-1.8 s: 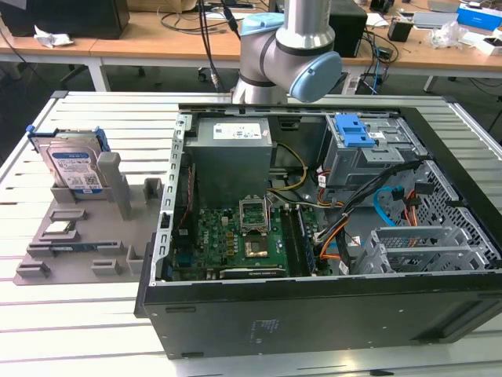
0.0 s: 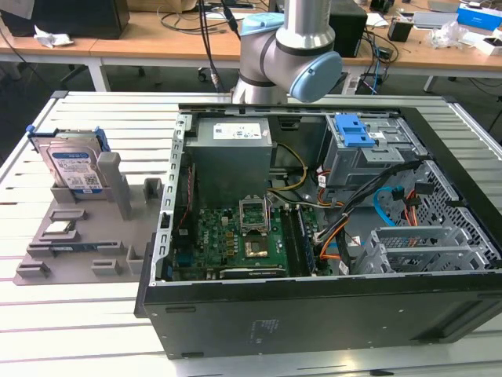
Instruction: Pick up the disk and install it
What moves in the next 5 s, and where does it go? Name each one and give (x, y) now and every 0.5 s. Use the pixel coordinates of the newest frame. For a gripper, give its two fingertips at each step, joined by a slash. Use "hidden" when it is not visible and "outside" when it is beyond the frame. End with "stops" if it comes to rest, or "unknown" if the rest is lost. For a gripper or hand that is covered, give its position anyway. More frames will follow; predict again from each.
gripper: (12, 146)/(12, 147) (13, 146)/(13, 147) (14, 146)/(13, 146) (14, 146)/(13, 146) (15, 145)/(12, 148) (20, 138)/(6, 154) (23, 133)/(1, 157) (27, 130)/(5, 153) (34, 125)/(13, 148) (36, 123)/(17, 145) (38, 122)/(19, 144)

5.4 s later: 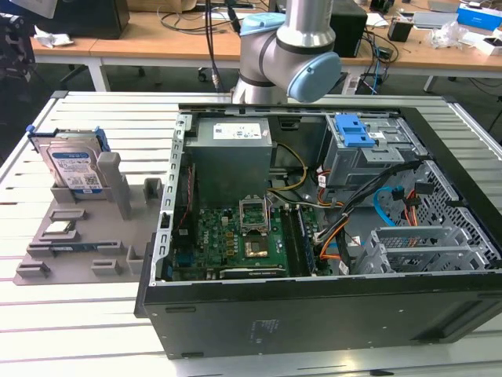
gripper: (40, 122)/(21, 144) (44, 123)/(26, 145) (49, 129)/(31, 151) (57, 134)/(40, 155) (61, 136)/(46, 157) (66, 137)/(53, 158) (68, 142)/(57, 162) (71, 145)/(61, 166) (74, 150)/(65, 170) (78, 154)/(69, 174) (79, 156)/(71, 176)

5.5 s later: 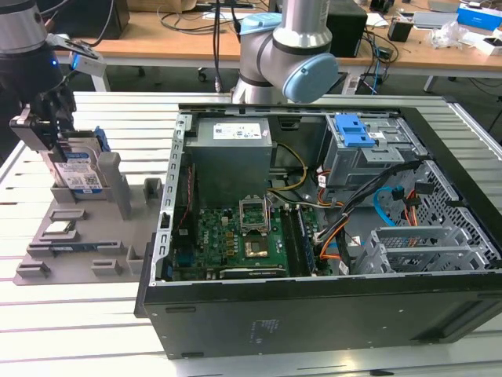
hard disk in blue caddy: (76, 163) (76, 163) (76, 163) (76, 162) (76, 162) (76, 162) (76, 161) (75, 159) (74, 157) (73, 153) (70, 147)
gripper: (81, 156)/(73, 176) (81, 156)/(72, 176) (80, 158)/(73, 175) (79, 162)/(75, 173) (79, 162)/(74, 173) (79, 162)/(74, 173) (79, 162)/(74, 173) (78, 160)/(73, 171) (76, 157)/(72, 168) (74, 153)/(70, 164) (71, 145)/(66, 156)

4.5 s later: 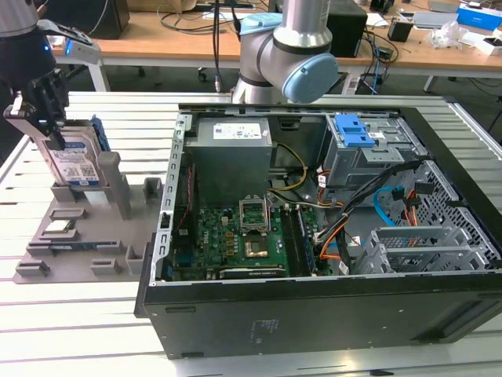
hard disk in blue caddy: (73, 153) (70, 147) (66, 138) (61, 128) (57, 119) (53, 109) (49, 99) (45, 90) (41, 81) (37, 70) (34, 62)
gripper: (74, 153)/(70, 164) (71, 145)/(66, 156) (66, 136)/(61, 147) (61, 126)/(56, 136) (57, 117)/(51, 127) (52, 106)/(46, 117) (48, 97)/(41, 107) (44, 89)/(37, 99) (39, 79)/(32, 89) (34, 69)/(27, 79) (30, 60)/(22, 70)

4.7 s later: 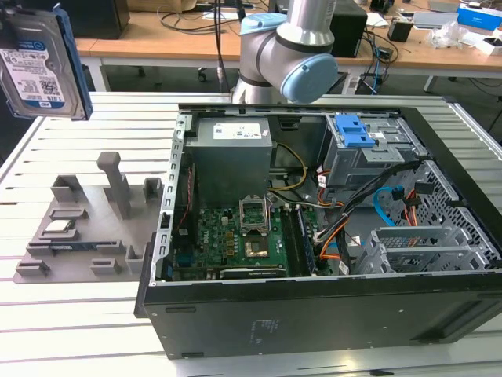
hard disk in blue caddy: (35, 66) (33, 59) (29, 49) (26, 40) (22, 31) (19, 21) (17, 14) (15, 10) (14, 7) (14, 4) (14, 3)
gripper: (32, 64)/(24, 74) (28, 56)/(20, 66) (24, 47)/(16, 57) (20, 37)/(11, 47) (15, 27)/(6, 36) (7, 11)/outside outside outside outside outside outside

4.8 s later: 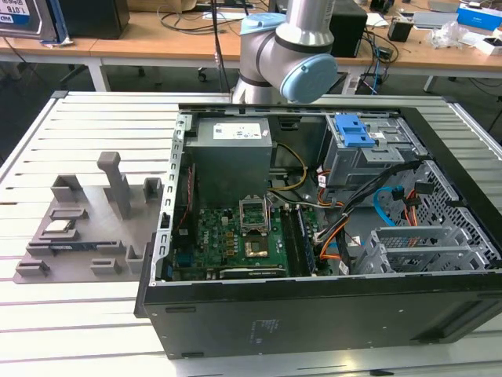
hard disk in blue caddy: (13, 3) (14, 3) (18, 2) (26, 2) (41, 2) (59, 2) (85, 2) (110, 2) (125, 3) (132, 5) (136, 7)

